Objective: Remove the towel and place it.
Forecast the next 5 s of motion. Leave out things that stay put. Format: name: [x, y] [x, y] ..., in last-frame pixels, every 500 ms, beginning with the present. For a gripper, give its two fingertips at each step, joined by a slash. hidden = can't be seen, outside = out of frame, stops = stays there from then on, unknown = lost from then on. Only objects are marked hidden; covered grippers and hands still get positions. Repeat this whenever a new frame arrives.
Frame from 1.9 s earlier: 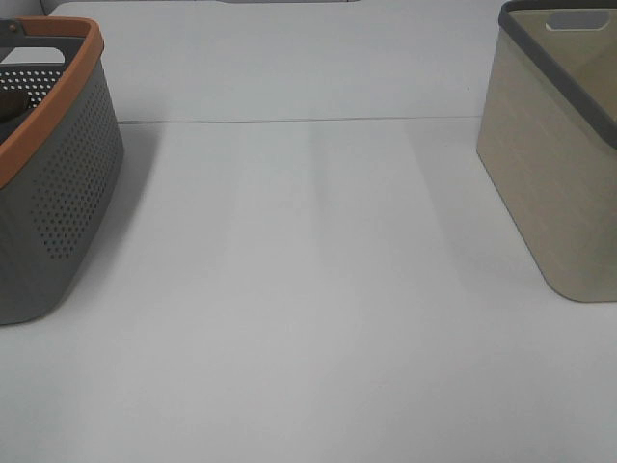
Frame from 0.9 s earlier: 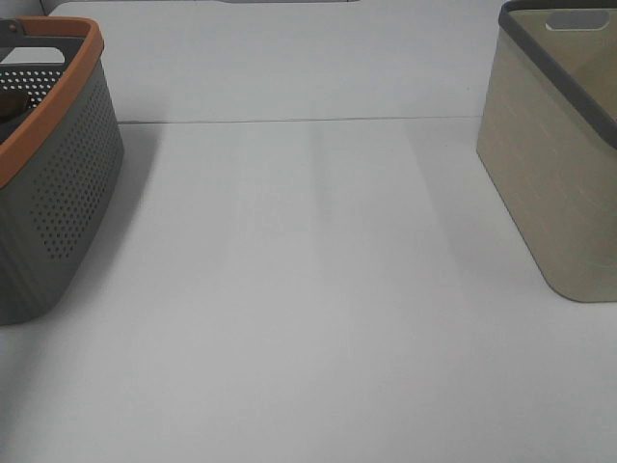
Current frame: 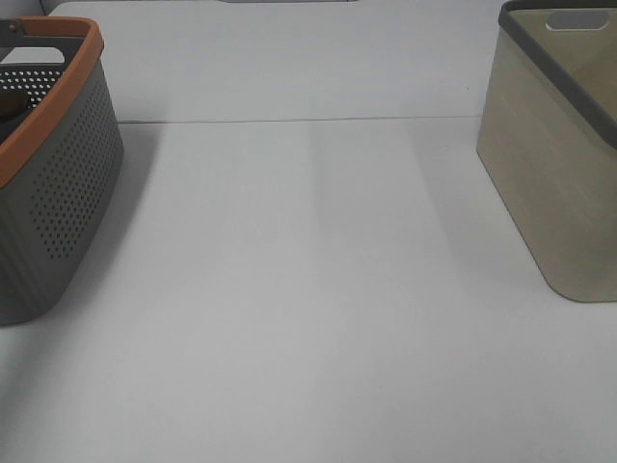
dark gray towel: [8, 130] [8, 130] [15, 113] [22, 95] [30, 77] [38, 59] [47, 47] [61, 49] [74, 51] [88, 54] [101, 56]

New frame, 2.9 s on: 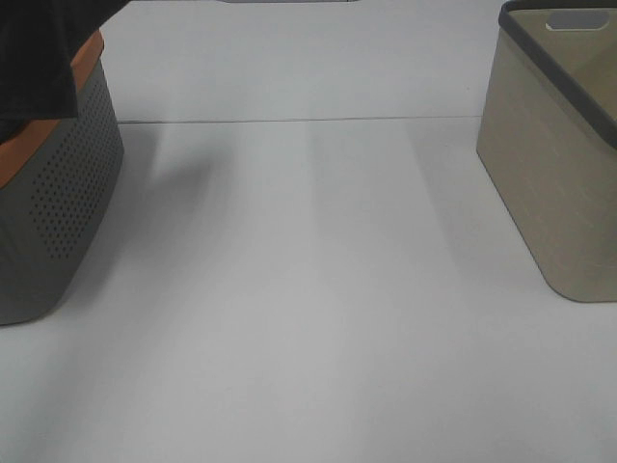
dark gray towel: [43, 46] [57, 49] [70, 51] [84, 53] [98, 55] [111, 58] [125, 60] [138, 62] [152, 64] [165, 67] [179, 69]

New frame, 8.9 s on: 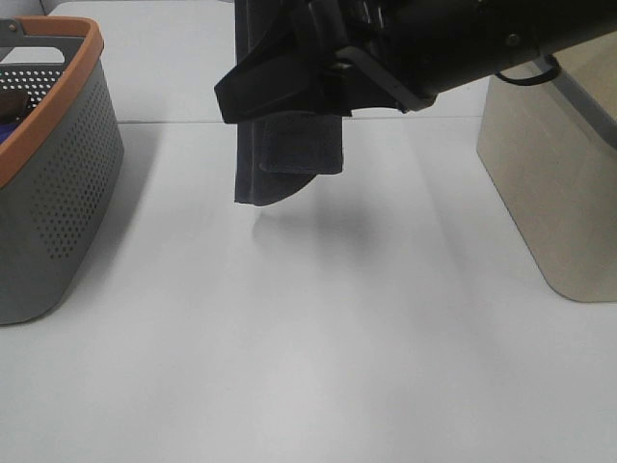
dark gray towel: [285, 87] [284, 89] [278, 89] [268, 89] [271, 88] [273, 88] [266, 92] [260, 97] [268, 95] [267, 90] [283, 99]
right gripper: [225, 118]/[218, 91] [228, 111]/[226, 90] [238, 92]/[241, 76] [259, 112]/[263, 96] [267, 108]/[270, 92] [269, 103]/[273, 89] [267, 103]/[269, 91] [265, 118]/[267, 109] [268, 132]/[269, 124] [267, 149]/[268, 143] [296, 133]/[296, 128]

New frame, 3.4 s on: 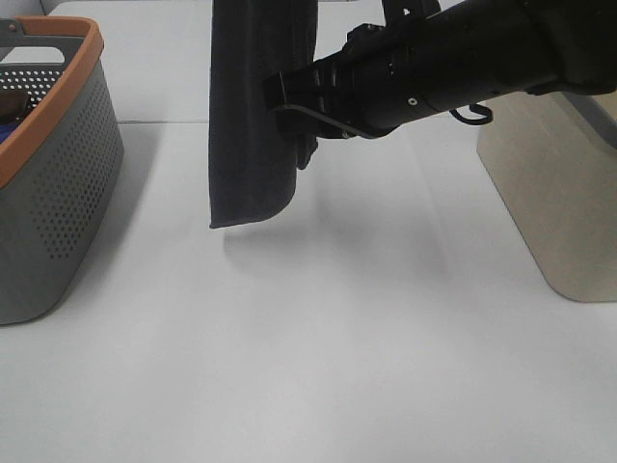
dark gray towel: [258, 97] [267, 96] [267, 91] [275, 93] [312, 113] [328, 80] [311, 77] [313, 135] [315, 194] [316, 241] [316, 268]
left gripper: outside outside outside outside outside outside outside outside outside [135, 238]/[168, 246] [85, 147]/[161, 170]
right gripper: [264, 116]/[266, 106] [268, 128]/[269, 121] [267, 146]/[268, 139] [282, 147]/[282, 141] [345, 89]/[345, 83] outside outside outside outside [441, 251]/[480, 245] [423, 175]/[505, 178]

